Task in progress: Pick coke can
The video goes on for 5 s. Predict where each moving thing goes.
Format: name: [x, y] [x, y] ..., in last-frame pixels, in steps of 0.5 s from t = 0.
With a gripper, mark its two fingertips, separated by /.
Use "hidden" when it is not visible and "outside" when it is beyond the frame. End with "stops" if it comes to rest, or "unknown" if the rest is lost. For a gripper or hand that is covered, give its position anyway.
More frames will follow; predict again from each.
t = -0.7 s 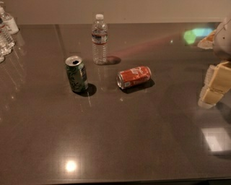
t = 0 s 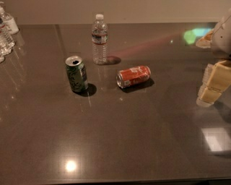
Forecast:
red coke can: [134, 77] [134, 77] [134, 77] [134, 77] [134, 77] [134, 77] [134, 78] [135, 79] [138, 73] [141, 62] [140, 46]
robot gripper: [202, 105]/[197, 44] [189, 99]/[181, 45] [175, 93]/[164, 45] [163, 90]/[150, 46] [155, 92]/[139, 51] [147, 93]/[129, 56] [142, 92]/[126, 62] [137, 89]/[128, 69] [138, 82]/[130, 66] [141, 71]/[132, 54] [140, 56]/[131, 38]

